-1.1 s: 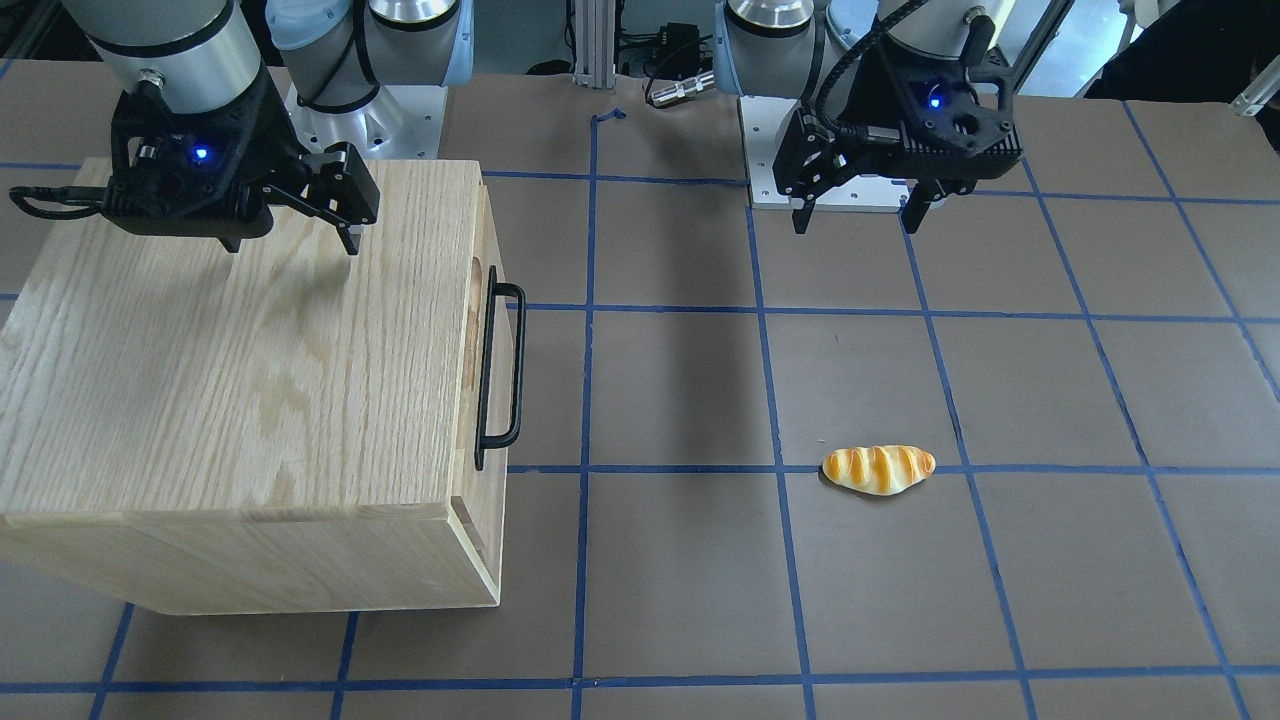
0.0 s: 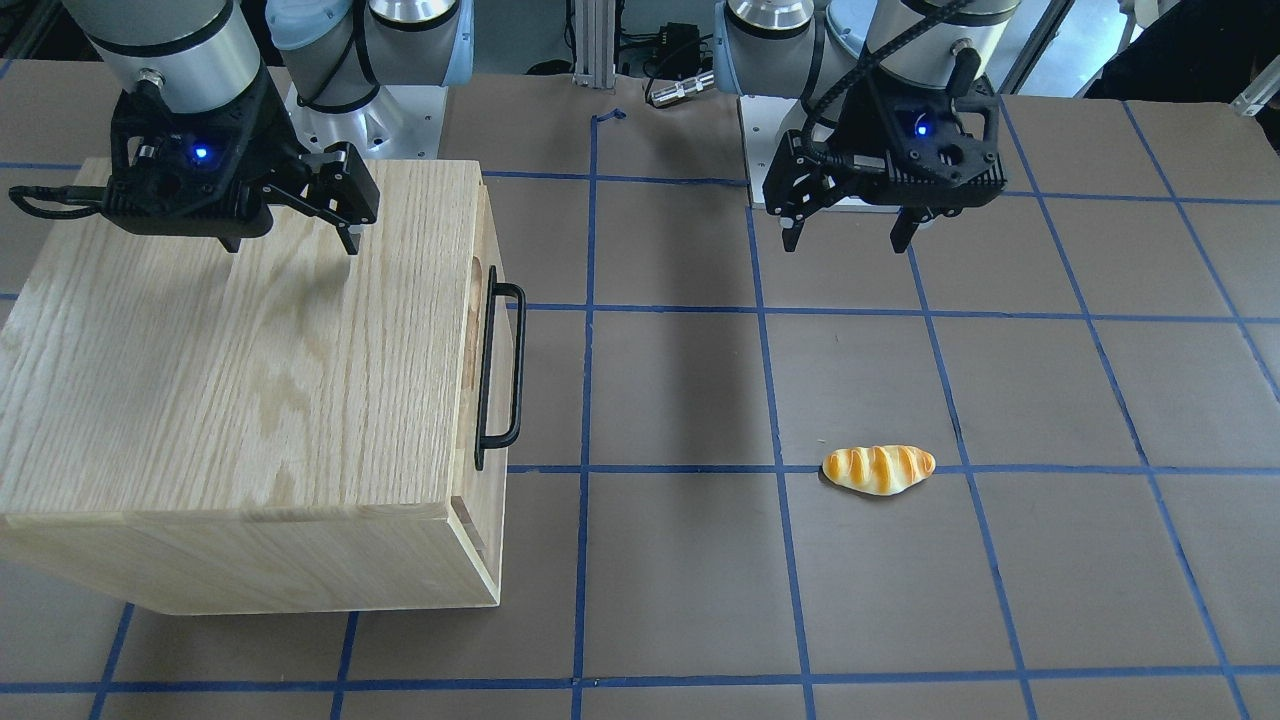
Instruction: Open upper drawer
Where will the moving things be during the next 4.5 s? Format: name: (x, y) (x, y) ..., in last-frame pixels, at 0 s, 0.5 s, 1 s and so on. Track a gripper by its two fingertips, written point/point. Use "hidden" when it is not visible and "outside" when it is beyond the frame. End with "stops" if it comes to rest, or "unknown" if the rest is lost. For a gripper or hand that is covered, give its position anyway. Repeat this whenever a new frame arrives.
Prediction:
wooden upper drawer with black handle: (344, 366) (344, 366) (344, 366) (344, 366) (370, 366) (439, 366) (508, 366) (558, 366) (564, 366) (571, 366)
right gripper: (788, 250)/(898, 252) (673, 299)/(781, 308) (562, 347)/(668, 363) (528, 370)/(629, 390) (532, 384)/(631, 405) (603, 383)/(702, 401) (674, 382)/(774, 397) (738, 372)/(838, 381) (785, 337)/(886, 340) (832, 303)/(934, 299)

